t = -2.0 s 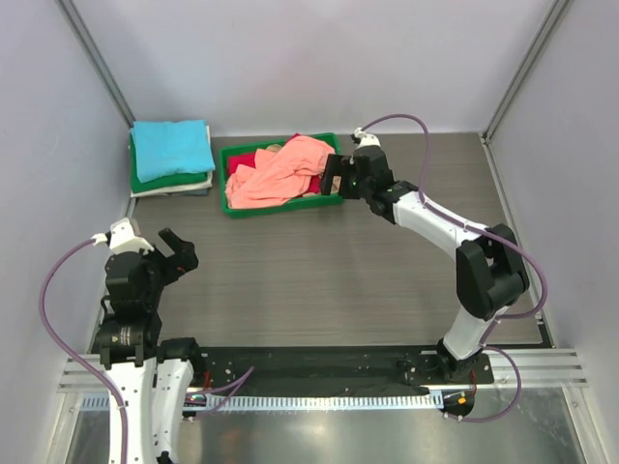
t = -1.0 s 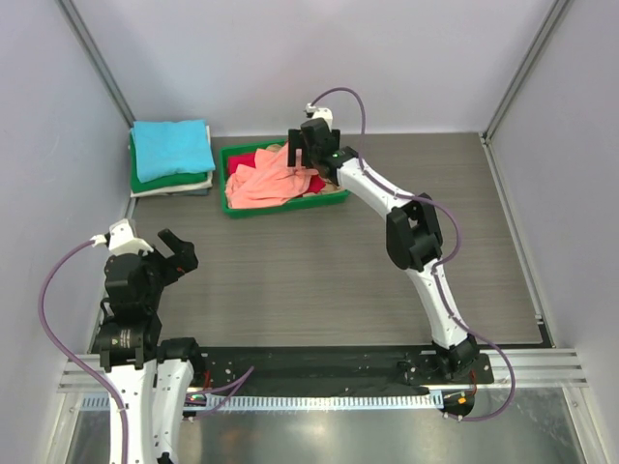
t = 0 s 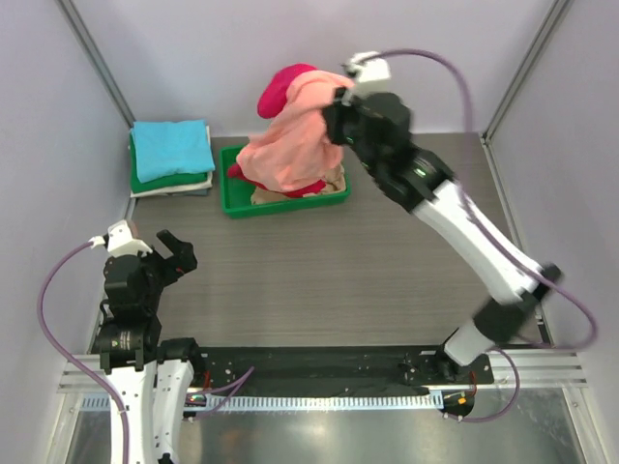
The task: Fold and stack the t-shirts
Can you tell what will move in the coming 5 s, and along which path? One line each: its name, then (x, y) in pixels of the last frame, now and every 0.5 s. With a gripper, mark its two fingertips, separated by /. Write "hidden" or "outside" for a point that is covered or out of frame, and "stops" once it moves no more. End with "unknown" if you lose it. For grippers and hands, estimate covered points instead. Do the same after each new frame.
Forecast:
salmon pink t-shirt: (294, 137) (384, 284) (385, 285) (385, 283) (385, 273) (387, 269) (387, 269) (387, 269) (386, 269) (385, 271) (389, 275)
crimson red t-shirt: (281, 130) (336, 226) (337, 226) (335, 225) (321, 202) (279, 120) (281, 160) (288, 168) (303, 168) (346, 169) (463, 180)
tan t-shirt: (299, 178) (295, 173) (295, 173) (295, 173) (295, 173) (301, 176) (301, 176) (301, 176) (313, 177) (350, 181) (447, 195)
green plastic bin: (283, 175) (283, 175) (283, 175) (283, 175) (283, 175) (283, 175) (283, 175) (283, 175) (297, 174) (338, 173) (449, 183)
robot's left gripper: (156, 259)/(189, 243) (173, 228)/(202, 210) (224, 224)/(255, 215) (194, 242)/(230, 238) (190, 249)/(226, 245) (187, 249)/(224, 244) (187, 249)/(224, 244) (188, 249)/(224, 245) (186, 252)/(222, 247) (190, 254)/(226, 249) (197, 253)/(232, 250)
robot's right gripper: (327, 109)/(333, 108) (410, 194)/(448, 204) (365, 223)/(398, 226) (361, 231)/(373, 230) (345, 192)/(346, 192) (294, 82)/(295, 83) (294, 168)/(321, 170) (344, 146)/(373, 148) (335, 173)/(344, 173) (385, 188)/(389, 189) (478, 232)/(480, 237)

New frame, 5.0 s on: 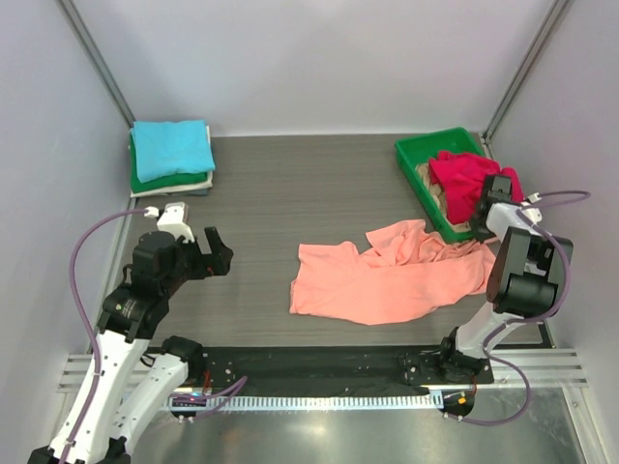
salmon pink t-shirt: (390, 276) (390, 276) (390, 276) (390, 276) (390, 276) (388, 272) (387, 268) (387, 268) (387, 268) (380, 259) (365, 204)
crimson red t-shirt: (471, 181) (460, 163) (458, 158) (465, 158) (465, 159) (464, 160) (464, 160) (464, 160) (464, 160) (464, 160) (454, 160)
tan t-shirt: (454, 196) (450, 181) (452, 180) (456, 180) (458, 180) (458, 180) (458, 180) (458, 180) (458, 180) (457, 180) (448, 181)
green plastic bin: (457, 184) (458, 169) (458, 169) (459, 170) (459, 170) (459, 170) (459, 170) (459, 170) (459, 170) (459, 170) (450, 169)
robot's left gripper: (197, 253)/(232, 251) (195, 254)/(230, 251) (227, 259)/(258, 253) (292, 252)/(317, 245) (316, 250)/(316, 250) (292, 247)/(293, 247) (292, 250)/(292, 250) (293, 251)/(293, 251) (292, 251)/(293, 251) (283, 240)/(283, 240) (247, 199)/(248, 199)
robot's right gripper: (477, 231)/(479, 236) (470, 206)/(474, 219) (470, 184)/(487, 211) (412, 178)/(441, 196) (386, 204)/(416, 214) (345, 240)/(370, 238) (346, 220)/(373, 217) (364, 210)/(390, 210) (372, 213)/(373, 213) (366, 198)/(367, 198) (413, 137)/(413, 137)

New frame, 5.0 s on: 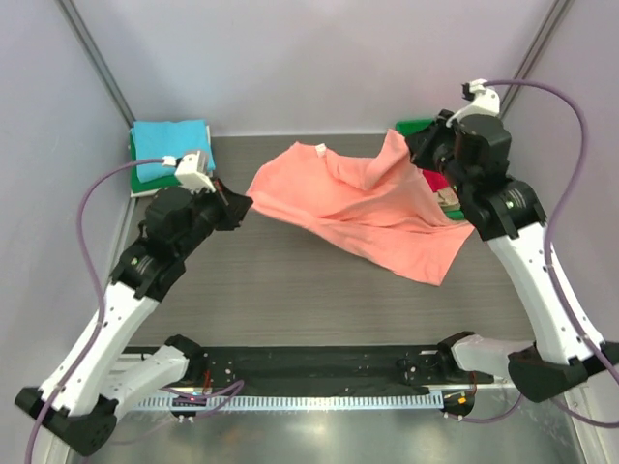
salmon pink t-shirt: (366, 201) (360, 249) (292, 205) (247, 220) (240, 258) (247, 259) stops
crimson red t-shirt: (455, 160) (442, 160) (416, 170) (403, 171) (404, 172) (404, 172) (409, 163) (438, 161) (446, 161) (470, 159) (472, 161)
tan t-shirt: (449, 181) (431, 178) (397, 185) (378, 185) (374, 185) (374, 185) (381, 174) (419, 181) (425, 182) (457, 182) (462, 182)
green plastic bin: (451, 169) (439, 168) (406, 174) (391, 174) (393, 174) (393, 174) (397, 171) (433, 170) (437, 171) (459, 170) (465, 169)
robot's left gripper: (250, 198)/(250, 198) (209, 251)/(209, 251) (111, 206)/(111, 206) (63, 181)/(63, 181) (136, 198)/(136, 198) (151, 231)/(151, 231) (157, 238)/(158, 238) (168, 239)/(168, 239) (175, 243)/(175, 243) (172, 245)/(172, 245) (155, 210)/(192, 206)
robot's right gripper: (409, 137)/(410, 137) (412, 164)/(413, 164) (427, 77)/(428, 77) (410, 103)/(410, 103) (320, 169)/(348, 171) (333, 191)/(363, 190) (358, 233)/(371, 231) (430, 221)/(453, 229) (352, 175)/(377, 180) (386, 204)/(408, 211) (364, 210)/(387, 215)

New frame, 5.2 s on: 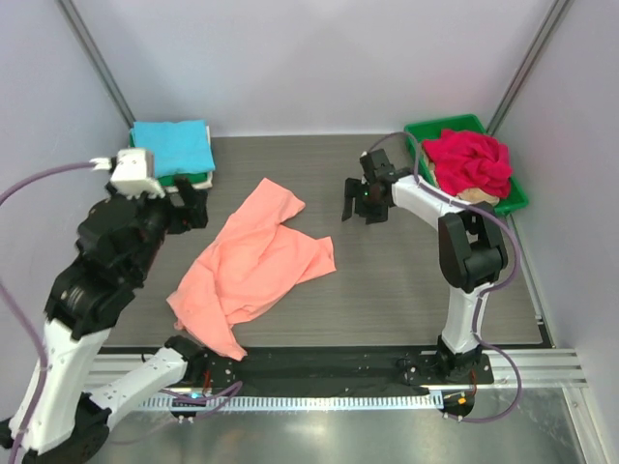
salmon pink t-shirt: (248, 266) (248, 266) (248, 266) (248, 267) (247, 269) (267, 237) (278, 214) (277, 233) (290, 257) (326, 263) (321, 261)
robot's left gripper: (170, 190)/(210, 189) (245, 169)/(274, 166) (258, 185)/(281, 181) (271, 188)/(271, 188) (270, 196)/(270, 196) (237, 140)/(238, 140) (164, 141)/(164, 141) (86, 201)/(87, 201) (162, 68)/(163, 68) (226, 169)/(249, 169) (238, 195)/(264, 192)
robot's right gripper: (345, 218)/(368, 221) (347, 238)/(369, 241) (343, 252)/(364, 255) (335, 245)/(355, 249) (322, 241)/(324, 242) (352, 222)/(352, 222) (421, 174)/(421, 174) (515, 172)/(515, 172) (491, 95)/(492, 95) (404, 175)/(434, 190) (360, 180)/(391, 189)

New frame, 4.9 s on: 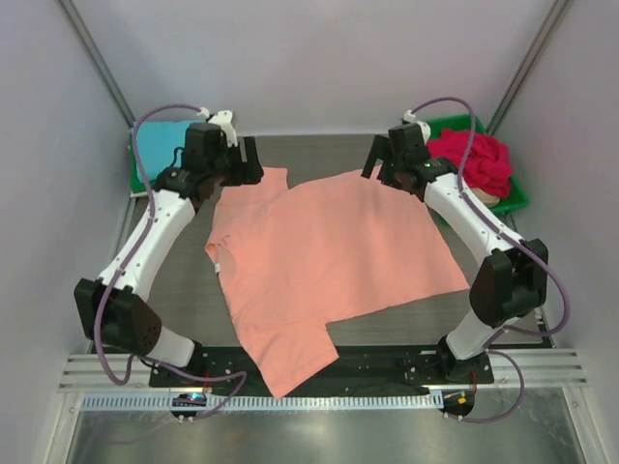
salmon pink t-shirt: (321, 261) (321, 261) (320, 251) (319, 235) stops
robot's left gripper: (236, 173)/(262, 172) (239, 233)/(263, 228) (255, 190)/(275, 186) (264, 169)/(287, 160) (201, 213)/(222, 199) (217, 249)/(224, 239) (218, 221)/(221, 218) (207, 244)/(229, 233) (234, 288)/(257, 281) (231, 338)/(254, 329) (235, 350)/(256, 341)
robot's right gripper: (368, 172)/(400, 182) (347, 191)/(375, 198) (352, 186)/(379, 194) (348, 168)/(375, 177) (338, 182)/(366, 189) (323, 217)/(352, 221) (324, 217)/(353, 219) (324, 220)/(352, 222) (360, 232)/(391, 239) (399, 232)/(427, 248) (397, 234)/(424, 250)

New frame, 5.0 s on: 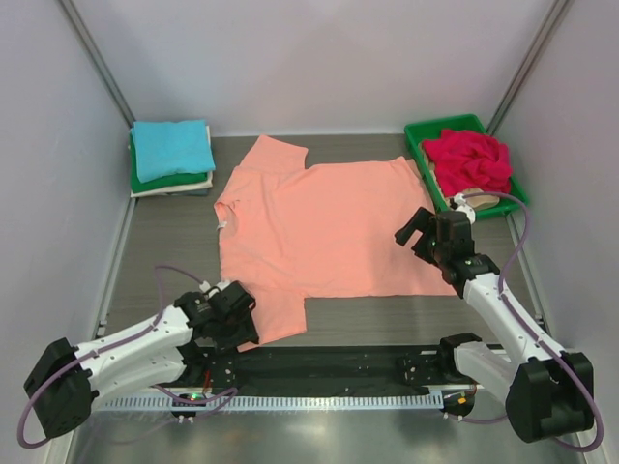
salmon pink t-shirt: (319, 235) (319, 235) (321, 232) (321, 232) (321, 232) (321, 234) (321, 235) (321, 229) (321, 218) (321, 212) (321, 211)
robot's left gripper: (236, 349)/(256, 341) (249, 342)/(249, 342) (248, 315)/(248, 315) (250, 311)/(251, 311) (251, 310)/(251, 310) (247, 308)/(248, 307) (237, 301)/(237, 301) (235, 285)/(236, 285) (231, 244)/(232, 244) (233, 208)/(235, 207) (212, 233)/(238, 221)
robot's right gripper: (398, 234)/(424, 250) (435, 239)/(456, 264) (455, 260)/(466, 289) (429, 270)/(445, 298) (436, 283)/(440, 289) (437, 293)/(437, 293) (433, 294)/(434, 295) (433, 282)/(433, 283) (433, 251)/(433, 252) (429, 228)/(431, 230) (431, 210)/(448, 236)

